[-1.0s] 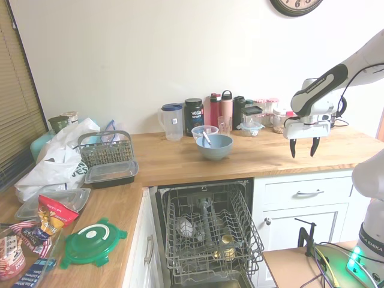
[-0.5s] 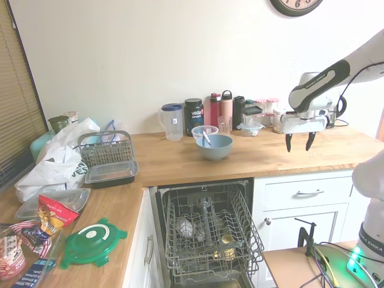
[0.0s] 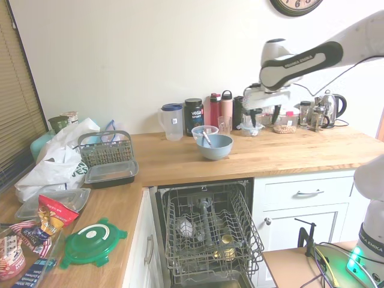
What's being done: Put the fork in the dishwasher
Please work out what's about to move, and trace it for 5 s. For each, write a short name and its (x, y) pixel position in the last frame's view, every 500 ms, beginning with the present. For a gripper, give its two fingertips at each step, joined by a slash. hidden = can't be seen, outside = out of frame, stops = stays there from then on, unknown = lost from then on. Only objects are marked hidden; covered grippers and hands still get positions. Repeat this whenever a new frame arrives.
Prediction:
silver metal fork: (209, 142) (209, 142) (209, 142) (209, 142) (209, 142) (210, 143) (209, 140) (205, 134) (195, 168) (218, 214) (240, 230)
gripper: (272, 124)/(256, 127) (234, 126)/(218, 131) (220, 136)/(206, 140) (217, 140)/(203, 143) (213, 140)/(205, 142) (211, 147)/(208, 147) (205, 142)/(205, 142) (203, 122)/(203, 122) (186, 162)/(185, 162) (211, 210)/(211, 210) (241, 223)/(240, 223)

